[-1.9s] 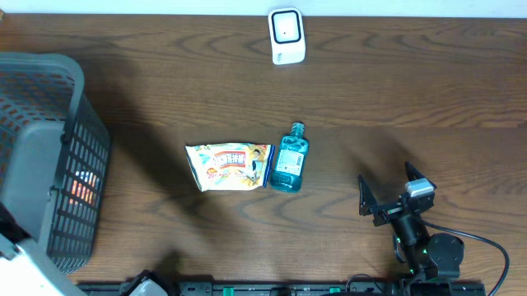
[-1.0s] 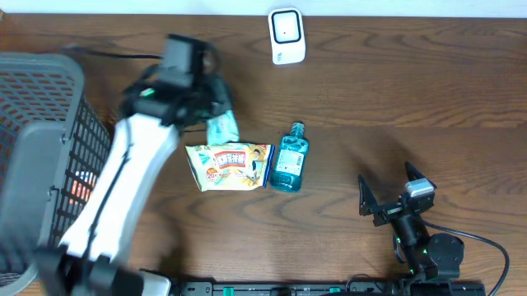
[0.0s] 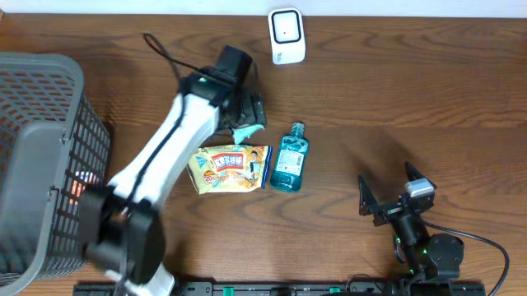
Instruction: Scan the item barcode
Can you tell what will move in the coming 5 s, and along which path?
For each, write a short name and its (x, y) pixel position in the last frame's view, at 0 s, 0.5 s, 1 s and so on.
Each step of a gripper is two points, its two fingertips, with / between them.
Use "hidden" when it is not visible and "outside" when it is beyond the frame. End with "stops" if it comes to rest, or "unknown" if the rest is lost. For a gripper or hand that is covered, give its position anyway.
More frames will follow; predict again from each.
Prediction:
small orange tissue pack: (84, 188) (84, 188) (84, 188) (84, 188) (84, 188) (84, 188) (70, 174) (29, 98) (202, 116) (309, 133) (316, 148)
robot's left gripper: (218, 121)/(256, 112) (99, 92)/(150, 66) outside (32, 199)/(40, 155) (64, 211)/(73, 176) (75, 198)/(76, 195) (54, 187)/(54, 184) (17, 109)/(18, 107) (240, 103)/(242, 103) (309, 134)/(311, 135) (324, 153)/(326, 154)

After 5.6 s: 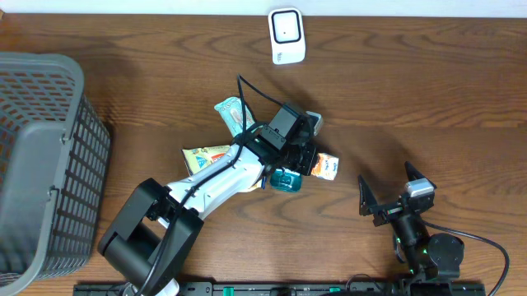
large yellow printed packet: (227, 169) (227, 169) (214, 165) stops
blue mouthwash bottle: (291, 159) (289, 158) (277, 153) stops
small orange tissue pack: (324, 166) (319, 172) stops
robot's left gripper: (316, 157)/(318, 158) (311, 166)/(313, 166) (294, 158)/(326, 167) (262, 121)/(302, 130) (130, 73)/(184, 59) (52, 55)/(114, 32) (29, 79)/(99, 57) (14, 106)/(92, 88) outside/(43, 235) outside/(80, 279) outside/(66, 274)
robot's right gripper: (360, 175)/(402, 163) (360, 175)/(402, 163) (360, 175)/(402, 163) (360, 175)/(402, 163) (360, 175)/(402, 163) (360, 175)/(402, 163) (360, 175)/(402, 163) (360, 175)/(402, 163) (360, 175)/(402, 163) (339, 195)/(359, 180) (343, 192)/(354, 181)

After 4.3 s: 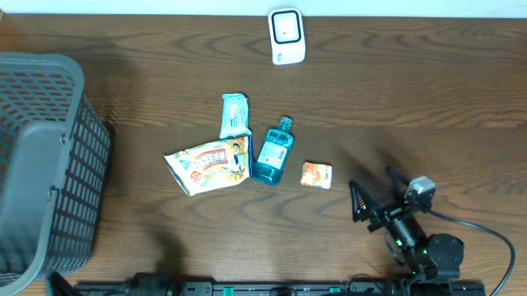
small orange tissue pack: (316, 175) (316, 175) (316, 175) (316, 175) (316, 175) (316, 175) (315, 176) (309, 180) (306, 185) stops
robot's left gripper: outside/(52, 273) outside/(85, 279) outside/(46, 274) (9, 231)/(89, 218) (78, 180)/(140, 176) (99, 179)/(155, 177) (118, 172)/(168, 170) (123, 176)/(171, 173) stops
robot's right gripper: (350, 182)/(380, 170) (339, 196)/(351, 185) (350, 179)/(363, 181) (340, 160)/(362, 172) (334, 166)/(357, 178) (332, 159)/(355, 170) (318, 158)/(337, 167) (316, 176)/(316, 177) (315, 177)/(316, 177) (315, 185)/(316, 185) (314, 179)/(314, 179)

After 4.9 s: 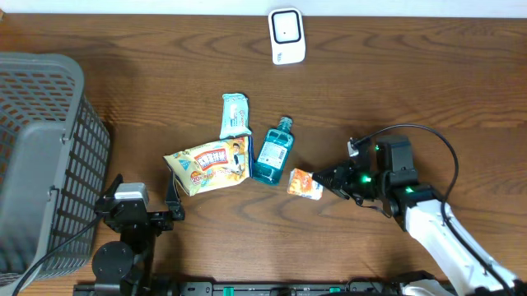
small orange tissue pack: (306, 184) (301, 188) (297, 192) (297, 194) (298, 196) (305, 191) (315, 186) (328, 125) (318, 80) (306, 58) (293, 38)
robot's right gripper: (314, 178)/(315, 178) (308, 195)/(309, 195) (306, 196)/(306, 197) (305, 196)/(305, 197) (306, 195)/(306, 196) (314, 185)/(314, 186) (328, 175)/(328, 175) (341, 118)/(342, 118) (332, 79)/(332, 79) (317, 54)/(317, 54) (297, 18)/(297, 18)

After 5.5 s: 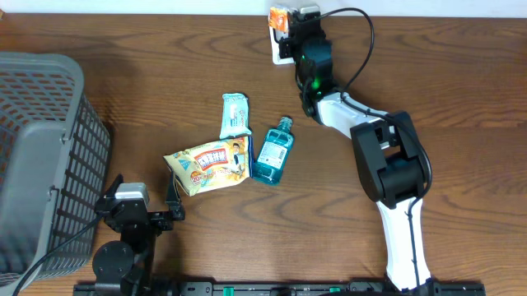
small orange tissue pack: (281, 18) (282, 18) (308, 28) hidden hidden (525, 165) (525, 170) (525, 175) stops
robot's right gripper: (292, 13)/(292, 13) (297, 14)/(297, 14) (307, 30)/(308, 29) (445, 40)/(446, 40) outside outside (443, 49)/(467, 71) (303, 66)/(336, 76) (283, 108)/(308, 118) (276, 109)/(299, 120) (279, 121)/(294, 127)

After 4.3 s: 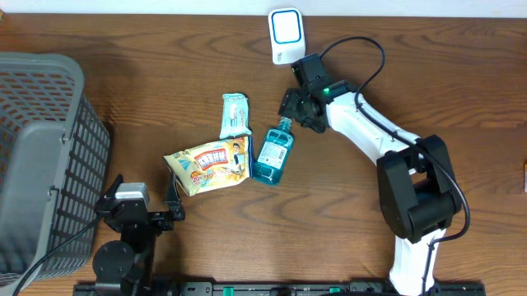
blue mouthwash bottle: (274, 152) (278, 155) (281, 157) (293, 158) (311, 132) stops
robot's right gripper: (283, 107)/(306, 118) (275, 121)/(295, 129) (284, 124)/(291, 126) (297, 129)/(304, 130) (315, 107)/(324, 108) (312, 113)/(320, 114) (312, 112)/(323, 113) (298, 112)/(334, 118) (294, 111)/(337, 119) (295, 111)/(339, 120) (296, 90)/(343, 102)

